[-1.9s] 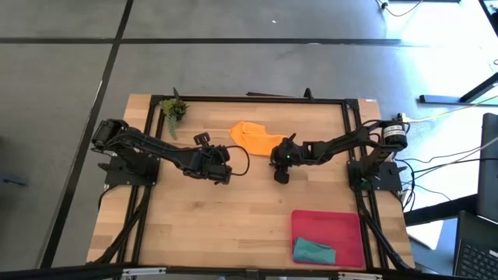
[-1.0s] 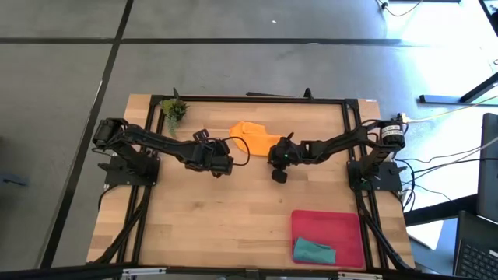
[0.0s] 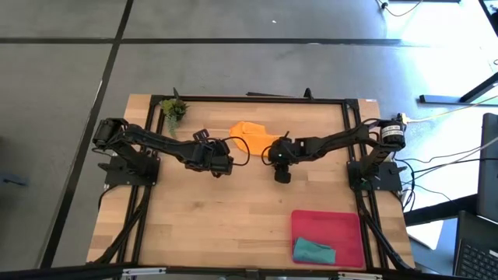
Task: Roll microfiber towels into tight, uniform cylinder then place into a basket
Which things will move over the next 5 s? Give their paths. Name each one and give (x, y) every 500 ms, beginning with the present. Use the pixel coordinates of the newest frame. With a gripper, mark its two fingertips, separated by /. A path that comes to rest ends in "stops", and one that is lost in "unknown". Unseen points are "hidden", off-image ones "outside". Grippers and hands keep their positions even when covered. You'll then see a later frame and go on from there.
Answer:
orange microfiber towel: (256, 140) (256, 140) (256, 140) (256, 140) (256, 140) (256, 140) (256, 140) (256, 140) (254, 140) (248, 137) (242, 134)
robot's left gripper: (217, 147)/(217, 147) (217, 146)/(217, 146) (219, 136)/(221, 139) (225, 126)/(229, 129) (231, 129)/(234, 132) (230, 127)/(233, 130) (230, 129)/(234, 132) (231, 130)/(231, 130) (225, 123)/(225, 123) (217, 125)/(217, 125) (209, 120)/(209, 120)
robot's right gripper: (273, 165)/(274, 158) (274, 160)/(274, 160) (273, 160)/(273, 160) (273, 160)/(273, 160) (273, 160)/(273, 160) (273, 160)/(273, 160) (273, 160)/(273, 160) (273, 163)/(273, 163) (273, 166)/(273, 166) (277, 145)/(277, 144) (277, 120)/(277, 120)

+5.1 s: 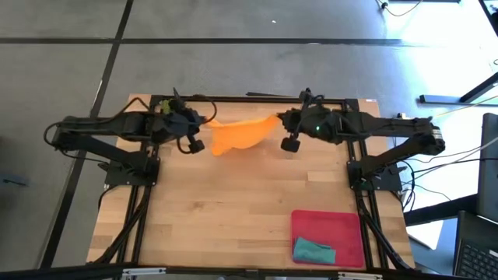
orange microfiber towel: (241, 133) (243, 117) (245, 100) (247, 131) (249, 150) (249, 160) (249, 161) (249, 156) (249, 151) stops
robot's left gripper: (207, 119)/(207, 119) (205, 90)/(205, 91) (206, 88)/(206, 88) (214, 136)/(214, 136) (220, 176)/(220, 176) (216, 197)/(216, 197) (218, 193)/(218, 193) (220, 164)/(220, 164) (217, 144)/(217, 144) (216, 135)/(216, 135) (216, 133)/(216, 133)
robot's right gripper: (277, 115)/(277, 115) (282, 88)/(282, 88) (282, 86)/(282, 86) (281, 138)/(281, 137) (281, 168)/(281, 168) (283, 191)/(283, 191) (282, 186)/(282, 186) (282, 161)/(282, 161) (285, 141)/(286, 141) (284, 134)/(284, 134) (285, 134)/(285, 134)

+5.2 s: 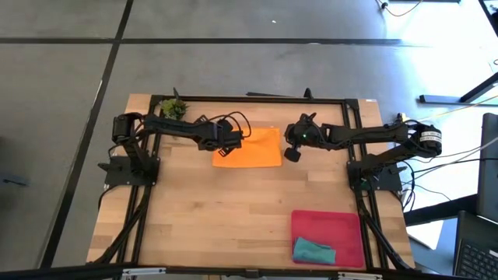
orange microfiber towel: (247, 147) (247, 147) (247, 147) (247, 148) (245, 152) (244, 153) (246, 153) (247, 153) (247, 155) stops
robot's left gripper: (215, 132)/(215, 132) (220, 126)/(222, 129) (222, 139)/(225, 142) (216, 151)/(218, 154) (224, 169)/(226, 173) (231, 165)/(232, 170) (220, 151)/(222, 155) (212, 155)/(214, 159) (223, 176)/(224, 180) stops
robot's right gripper: (284, 136)/(285, 134) (282, 138)/(285, 132) (274, 160)/(275, 152) (273, 162)/(274, 154) (274, 149)/(277, 142) (268, 144)/(270, 137) (260, 174)/(260, 167) (260, 167)/(261, 160) (261, 159)/(262, 152) (263, 170)/(261, 162) (267, 190)/(263, 182)

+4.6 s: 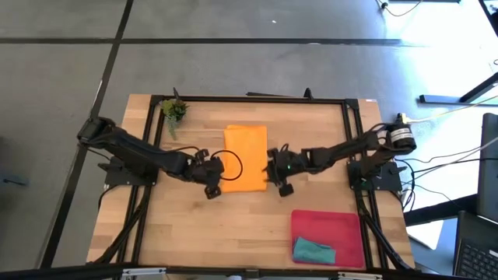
orange microfiber towel: (245, 159) (245, 159) (245, 159) (244, 156) (243, 151) (244, 143) (243, 139) (243, 138) (243, 138) (246, 135) (248, 133)
robot's left gripper: (220, 172)/(222, 176) (220, 173)/(222, 178) (220, 173)/(222, 177) (219, 174)/(220, 179) (218, 174)/(219, 179) (218, 174)/(219, 179) (218, 174)/(219, 179) (219, 147)/(222, 151) (226, 128)/(228, 131) (227, 134)/(229, 137) (226, 134)/(228, 138)
robot's right gripper: (264, 179)/(261, 171) (267, 190)/(263, 183) (264, 188)/(263, 185) (259, 182)/(259, 181) (250, 160)/(250, 160) (256, 142)/(256, 142) (258, 133)/(258, 132) (256, 133)/(256, 133) (256, 133)/(256, 133) (259, 125)/(260, 125) (262, 121)/(262, 121)

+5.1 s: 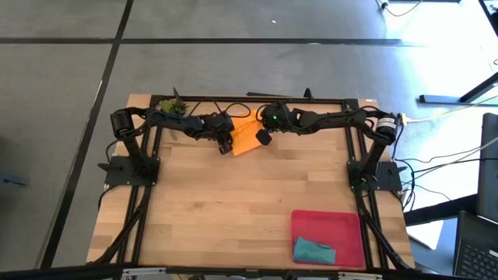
orange microfiber towel: (248, 132) (248, 134) (243, 136) (239, 138) (236, 142) (236, 161) (232, 165) stops
robot's left gripper: (226, 134)/(228, 138) (226, 135)/(228, 138) (222, 131)/(224, 134) (232, 145)/(233, 149) (225, 154)/(226, 158) (217, 171)/(217, 176) (215, 174)/(215, 178) (209, 191)/(209, 196) (209, 193)/(209, 198) (208, 188)/(208, 193) (210, 189)/(210, 194)
robot's right gripper: (261, 122)/(261, 121) (259, 123)/(263, 118) (256, 134)/(258, 128) (257, 144)/(259, 138) (255, 155)/(257, 149) (252, 179)/(254, 172) (255, 182)/(256, 174) (256, 198)/(254, 189) (257, 203)/(254, 194) (254, 194)/(251, 181) (251, 193)/(248, 181)

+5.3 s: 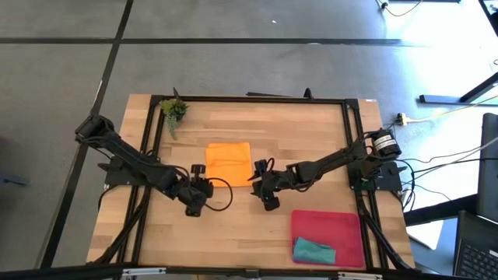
robot's right gripper: (251, 193)/(248, 181) (251, 193)/(248, 181) (251, 193)/(248, 181) (250, 194)/(247, 182) (248, 191)/(245, 179) (248, 185)/(247, 178) (248, 180)/(248, 179) (248, 180)/(248, 179) (248, 180)/(248, 180) (248, 183)/(248, 182) (248, 185)/(248, 185)

